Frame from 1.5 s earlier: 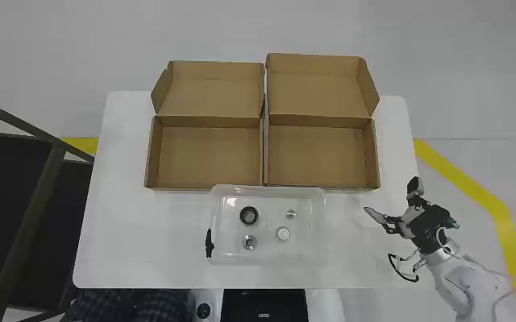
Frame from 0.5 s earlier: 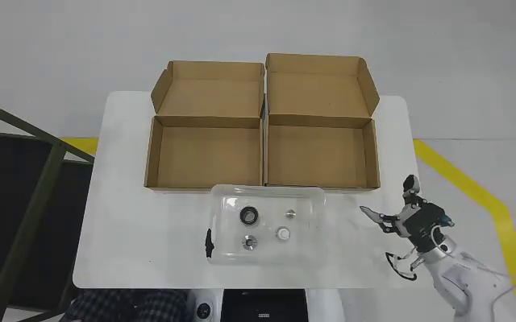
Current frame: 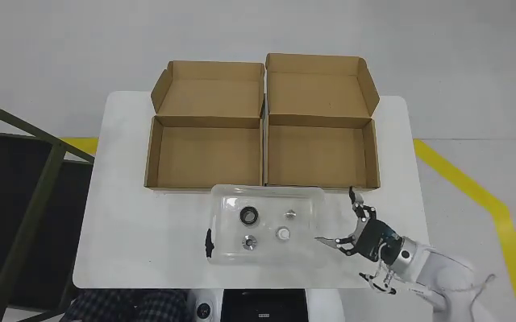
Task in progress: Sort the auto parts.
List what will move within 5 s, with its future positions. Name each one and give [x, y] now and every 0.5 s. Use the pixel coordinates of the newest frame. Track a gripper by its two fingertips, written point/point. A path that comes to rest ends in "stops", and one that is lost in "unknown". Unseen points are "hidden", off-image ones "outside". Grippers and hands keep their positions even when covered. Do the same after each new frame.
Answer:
small white bottle: [283, 233] [283, 233] [283, 233] [283, 233] [282, 233] [280, 231] [294, 210] [312, 186] [326, 166] [325, 166] [315, 168]
robot's right gripper: [315, 242]/[344, 189] [285, 258]/[303, 202] [280, 257]/[296, 202] [276, 247]/[284, 216] [275, 241]/[278, 226] [274, 240]/[278, 223] [281, 218]/[287, 200] [298, 196]/[305, 178] [324, 169]/[330, 153] [321, 170]/[327, 154] [310, 172]/[317, 156]

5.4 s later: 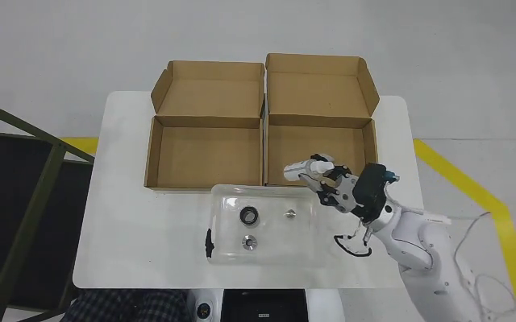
small white bottle: [307, 169] [299, 156] [290, 148] stops
robot's right gripper: [300, 174]/[309, 159] [291, 158]/[302, 146] [280, 150]/[290, 139] [280, 149]/[290, 139] [273, 159]/[303, 131] [275, 182]/[306, 135] [279, 234]/[297, 176] [284, 246]/[298, 191] [283, 244]/[295, 193] [284, 235]/[290, 204] [278, 218]/[279, 217]

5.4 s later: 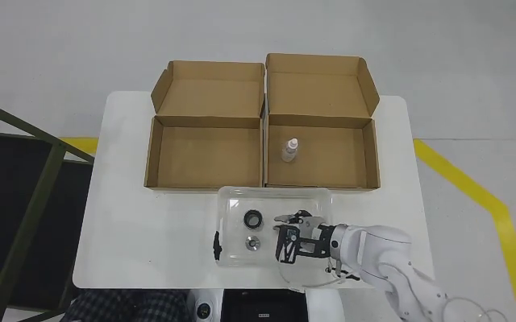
small silver metal fitting: hidden [274, 255] [274, 255] [274, 255] [274, 255] [274, 255] [276, 253] [281, 249] [282, 246] [280, 242] [279, 237]
robot's right gripper: [275, 226]/[277, 218] [278, 253]/[291, 198] [278, 254]/[291, 198] [281, 262]/[290, 206] [281, 261]/[286, 207] [278, 261]/[283, 209] [278, 260]/[283, 209] [280, 256]/[288, 205] [277, 260]/[283, 209] [277, 257]/[284, 208] [276, 244]/[279, 222]

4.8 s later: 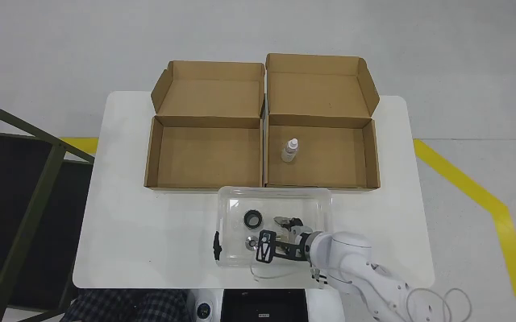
robot's right gripper: [276, 248]/[280, 217] [276, 241]/[278, 226] [276, 238]/[277, 229] [282, 236]/[284, 228] [284, 238]/[285, 229] [282, 242]/[284, 227] [280, 239]/[281, 231] [283, 232]/[284, 229] [285, 236]/[286, 234] [280, 253]/[284, 232] [276, 263]/[280, 230]

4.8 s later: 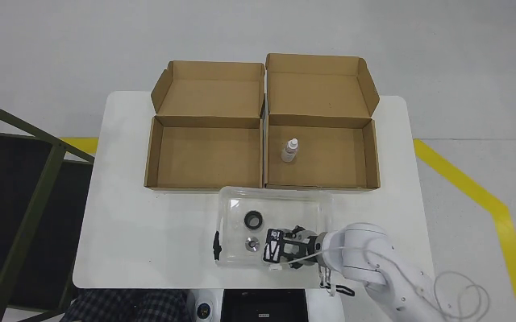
small silver metal fitting: hidden hidden [276, 252] [278, 251] [277, 250] [277, 248] [277, 244] [276, 241] [274, 238] stops
robot's right gripper: [276, 259]/[280, 232] [274, 266]/[279, 227] [275, 258]/[282, 220] [276, 261]/[285, 218] [274, 262]/[285, 215] [276, 256]/[290, 210] [276, 256]/[288, 211] [277, 245]/[292, 206] [271, 245]/[279, 215] [271, 243]/[276, 222] [273, 240]/[275, 230]

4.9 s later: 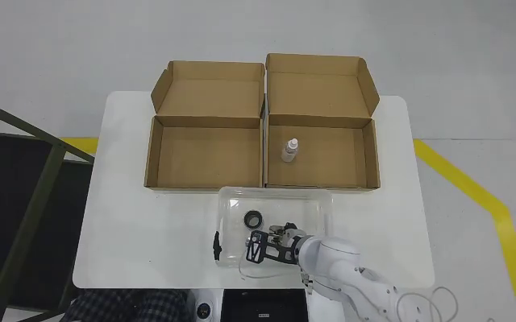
small silver metal fitting: [272, 237] [272, 235] [273, 232] [278, 225] [292, 212] [315, 192] [334, 177] [332, 169] [322, 165] [316, 162] [310, 165]
robot's right gripper: [273, 240]/[275, 229] [273, 238]/[274, 231] [273, 236]/[274, 229] [276, 231]/[278, 224] [283, 219]/[284, 211] [309, 196]/[310, 189] [332, 182]/[333, 173] [331, 173]/[333, 165] [310, 171]/[313, 165] [312, 162]/[316, 158] [308, 162]/[312, 158]

